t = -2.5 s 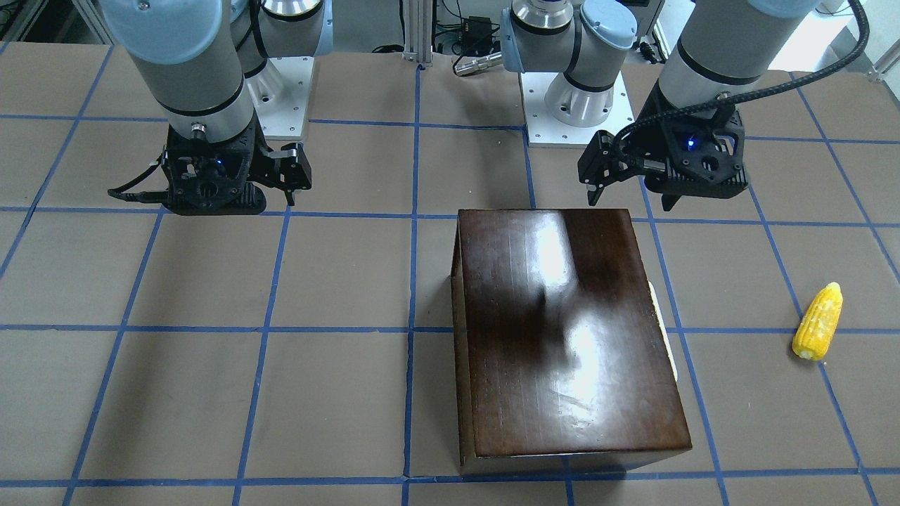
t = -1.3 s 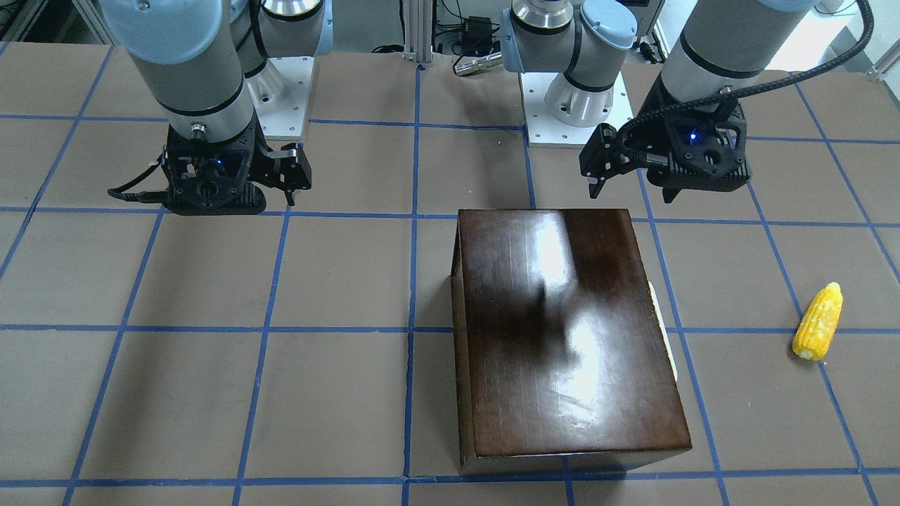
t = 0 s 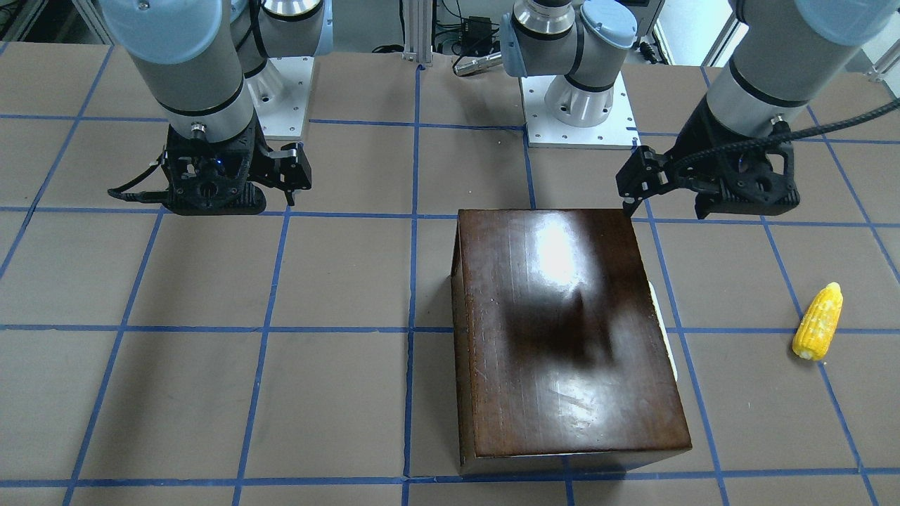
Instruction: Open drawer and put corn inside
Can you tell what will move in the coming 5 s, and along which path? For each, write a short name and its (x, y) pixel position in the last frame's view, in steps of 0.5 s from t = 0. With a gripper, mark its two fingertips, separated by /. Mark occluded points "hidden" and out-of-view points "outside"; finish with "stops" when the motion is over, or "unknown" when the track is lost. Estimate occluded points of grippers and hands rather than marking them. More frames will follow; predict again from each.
wooden drawer with white handle: (568, 333) (568, 333) (568, 333) (568, 333) (568, 333) (568, 333) (569, 333) (571, 333) (573, 333) (582, 333) (596, 333)
robot's left gripper: (694, 215)/(628, 212) (769, 238)/(704, 234) (800, 283)/(738, 275) (760, 329)/(708, 319) (721, 340)/(675, 331) (695, 340)/(653, 332) (685, 342)/(646, 335) (683, 344)/(644, 337) (688, 347)/(649, 340) (701, 346)/(661, 340) (720, 346)/(680, 342)

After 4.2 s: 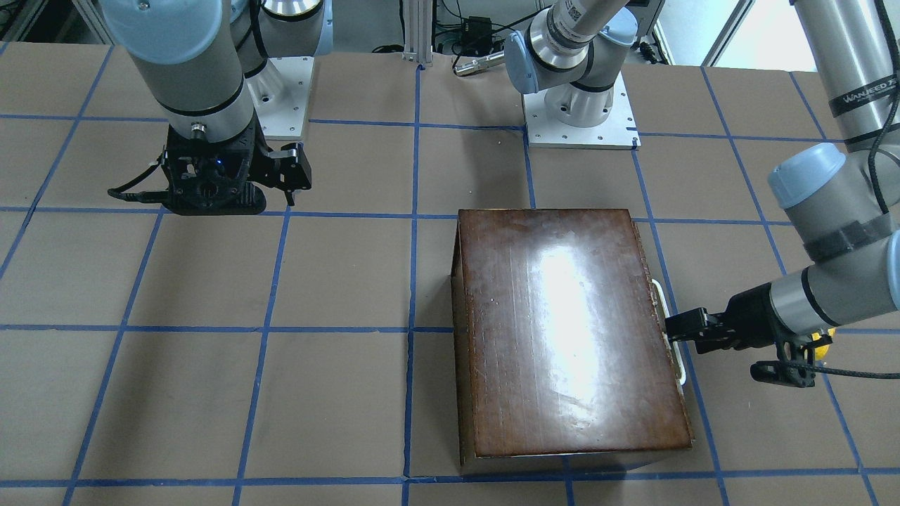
wooden drawer with white handle: (574, 333) (588, 333) (602, 333) (617, 333) (631, 333) (641, 333) (646, 333) stops
robot's left gripper: (692, 347)/(653, 340) (710, 345)/(670, 340) (727, 347)/(686, 343) (739, 346)/(700, 343) (755, 343)/(715, 343) (761, 341)/(722, 341) (779, 340)/(739, 341) (854, 330)/(804, 328) (898, 323)/(842, 303) (879, 325)/(827, 297) (849, 330)/(804, 298)

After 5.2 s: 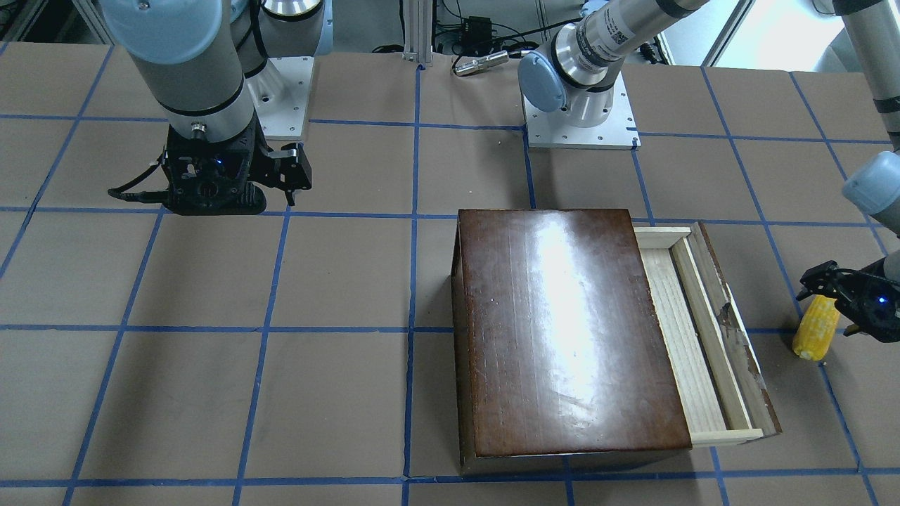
yellow corn cob: (817, 322) (818, 323) (820, 325) (865, 327) (862, 310) (840, 298) (771, 310) (717, 321) (706, 327) (694, 333) (685, 339)
robot's left gripper: (842, 331)/(799, 299) (834, 335)/(793, 304) (826, 331)/(806, 316) (870, 328)/(847, 317) (891, 312)/(871, 306) (834, 302)/(816, 300) (745, 315)/(729, 314) (712, 332)/(697, 331) (691, 345)/(677, 344) (703, 341)/(664, 336) (743, 319)/(687, 314)

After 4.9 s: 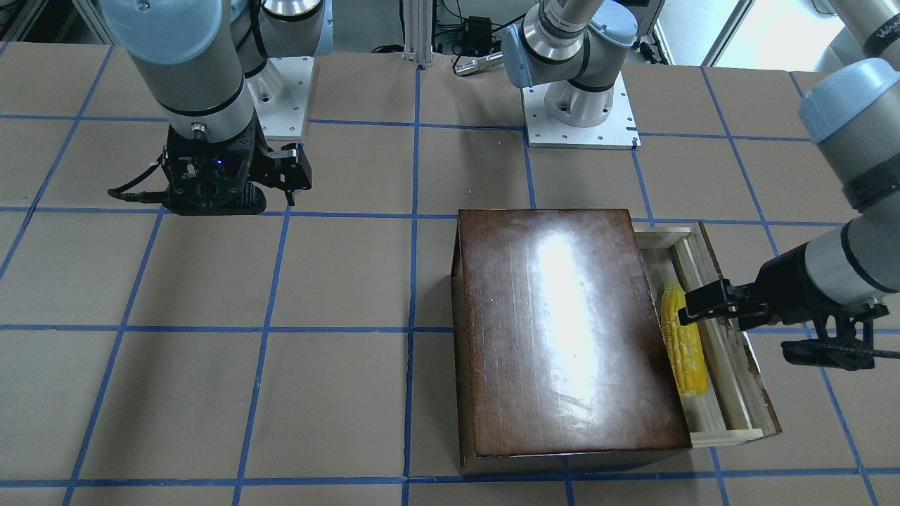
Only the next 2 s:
robot's left gripper: (734, 324)/(679, 319) (744, 283)/(679, 280) (680, 249)/(612, 250) (641, 223)/(575, 222) (635, 214)/(569, 211)

